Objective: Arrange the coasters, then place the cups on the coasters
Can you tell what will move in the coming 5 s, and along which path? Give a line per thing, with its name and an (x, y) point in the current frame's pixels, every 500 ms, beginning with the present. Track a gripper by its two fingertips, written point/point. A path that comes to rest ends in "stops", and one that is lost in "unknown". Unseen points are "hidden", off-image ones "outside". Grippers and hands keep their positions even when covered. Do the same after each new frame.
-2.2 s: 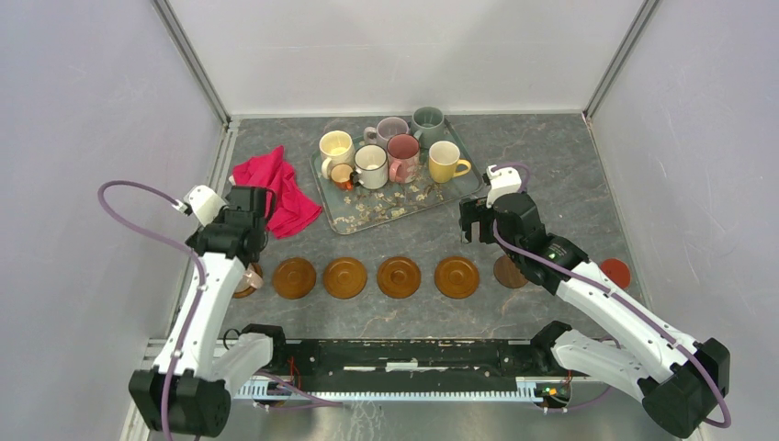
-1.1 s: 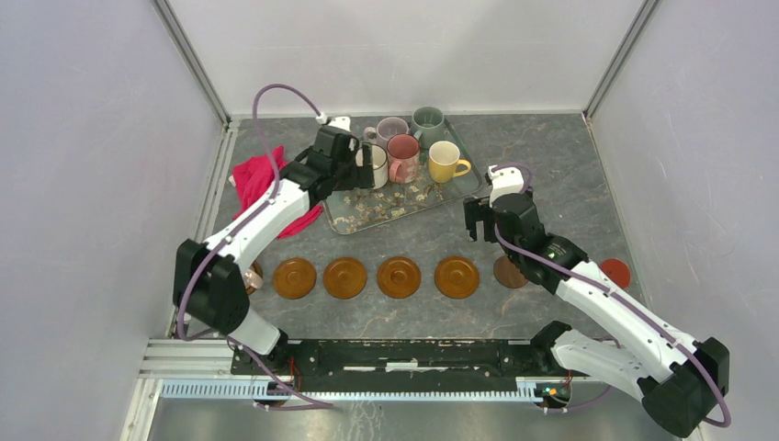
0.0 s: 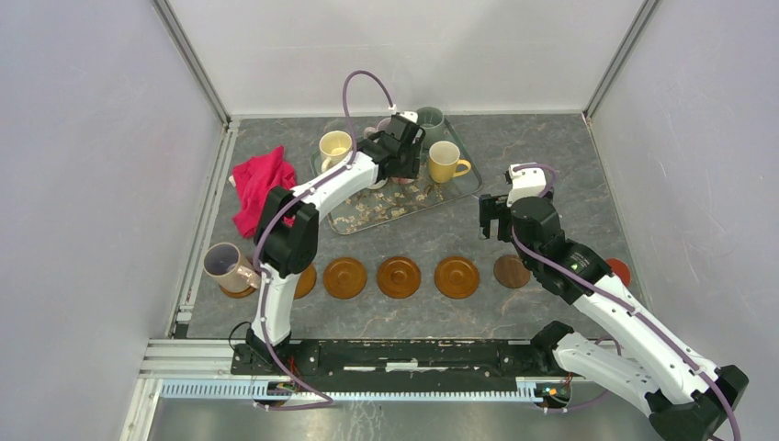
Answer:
pink mug: (403, 158) hidden hidden (409, 177) (396, 195) (375, 209) hidden hidden hidden hidden hidden
robot's left gripper: (395, 170)/(414, 172) (396, 176)/(410, 178) (402, 179)/(409, 180) (400, 191)/(407, 193) (390, 206)/(397, 208) (367, 220)/(374, 221) (328, 244)/(336, 243) (293, 262)/(300, 258) (282, 275)/(289, 271) (287, 279)/(293, 274) (290, 279)/(296, 274)
robot's right gripper: (482, 212)/(522, 207) (482, 213)/(521, 207) (482, 213)/(521, 207) (480, 212)/(520, 206) (476, 214)/(515, 207) (472, 214)/(510, 207) (468, 215)/(505, 207) stops

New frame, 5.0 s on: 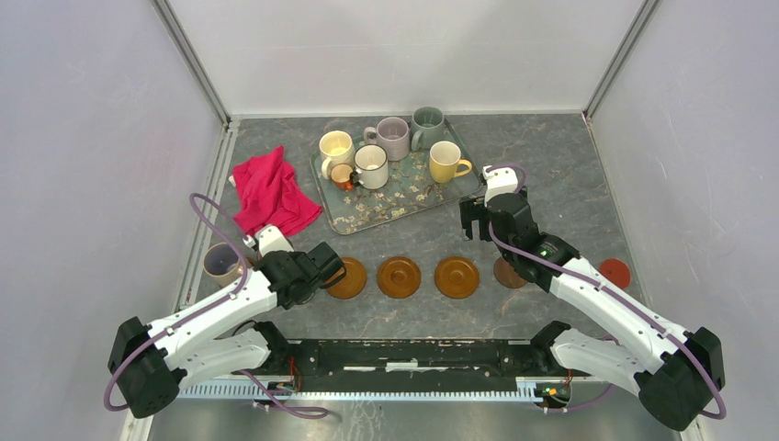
robot's left gripper: (290, 279)/(296, 274) (292, 281)/(298, 276) (295, 285)/(300, 280) (297, 291)/(306, 283) (289, 297)/(314, 276) (283, 286)/(311, 261) (292, 238)/(329, 222) (336, 188)/(371, 186) (348, 167)/(380, 169) (354, 172)/(385, 177) (368, 178)/(393, 182)

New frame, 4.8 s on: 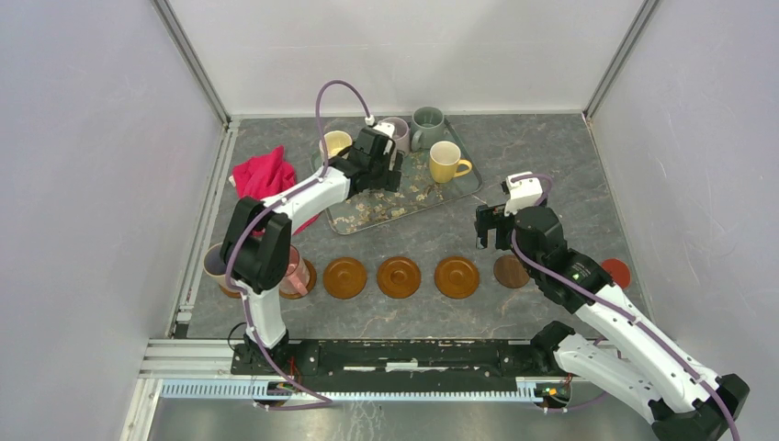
white mug with black rim: (371, 167) hidden hidden (385, 180) (386, 191) hidden hidden (351, 262) (346, 266) hidden hidden
robot's left gripper: (367, 176)/(395, 182) (366, 185)/(383, 185) (372, 180)/(377, 180) (378, 186)/(383, 186) (383, 196)/(388, 196) (375, 223)/(381, 223) (351, 254)/(357, 254) (338, 269)/(344, 269) (336, 274)/(341, 273) (337, 277)/(342, 276) (334, 285)/(349, 283)

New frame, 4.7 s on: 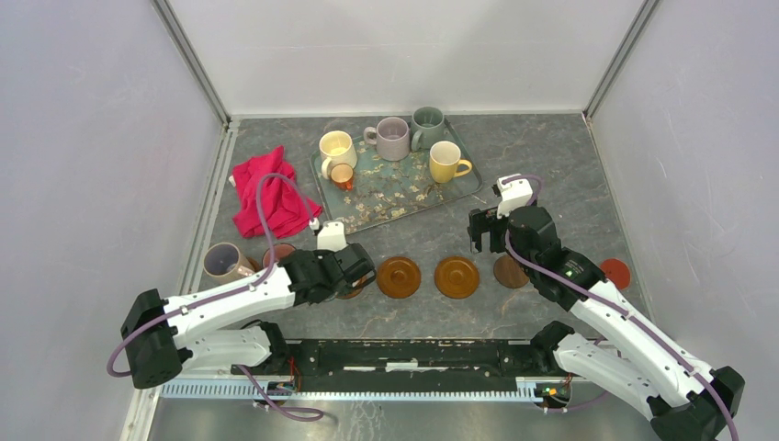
robot's left gripper: (336, 282)/(345, 281) (330, 285)/(352, 282) (329, 276)/(365, 270) (338, 248)/(375, 243) (355, 220)/(390, 221) (360, 226)/(394, 233) (355, 223)/(388, 231) stops
robot's right gripper: (468, 227)/(504, 217) (468, 227)/(504, 217) (468, 227)/(504, 217) (470, 225)/(507, 216) (453, 217)/(487, 206) (448, 173)/(480, 162) (448, 169)/(475, 154) (443, 166)/(468, 150) (441, 173)/(464, 158) (433, 179)/(456, 164) (439, 182)/(464, 170)

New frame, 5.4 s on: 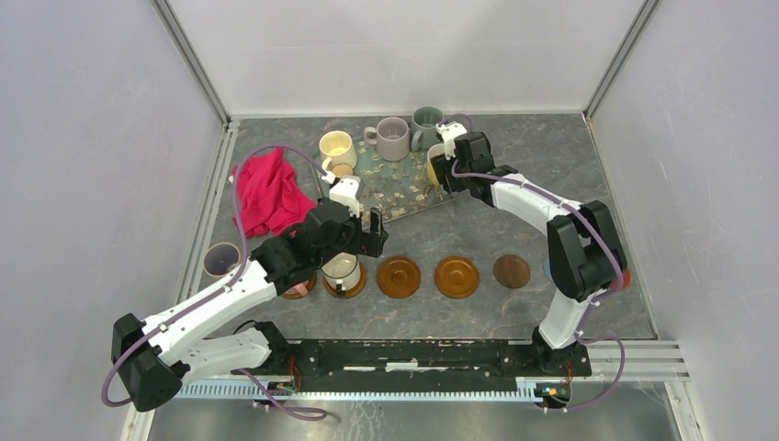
yellow mug: (444, 164) (444, 166) (444, 166) (447, 166) (453, 167) hidden hidden (531, 178) (569, 202) (602, 222) (613, 226)
robot's right gripper: (442, 183)/(463, 173) (444, 182)/(459, 175) (447, 181)/(459, 176) (453, 178)/(457, 177) (462, 181)/(467, 180) (467, 185)/(472, 184) (476, 179)/(481, 179) (506, 182)/(511, 184) (559, 208)/(563, 211) (584, 219)/(588, 223) (596, 225)/(599, 229)

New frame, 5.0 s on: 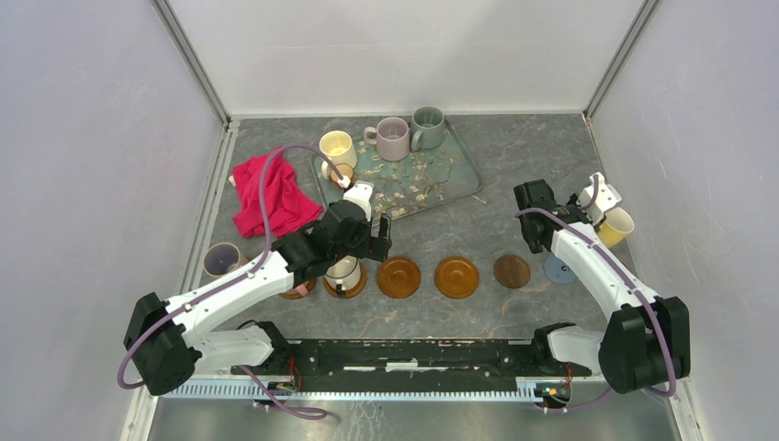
yellow mug: (613, 227) (629, 245) (640, 257) (643, 265) (634, 273) (628, 267) stops
robot's right gripper: (596, 225)/(600, 229) (611, 242)/(614, 247) (623, 253)/(624, 258) (628, 262)/(628, 267) (628, 265)/(628, 270) (628, 261)/(629, 266) (628, 263)/(628, 267) (626, 261)/(627, 266) (625, 258)/(625, 265) (623, 255)/(624, 265) (619, 252)/(620, 264)

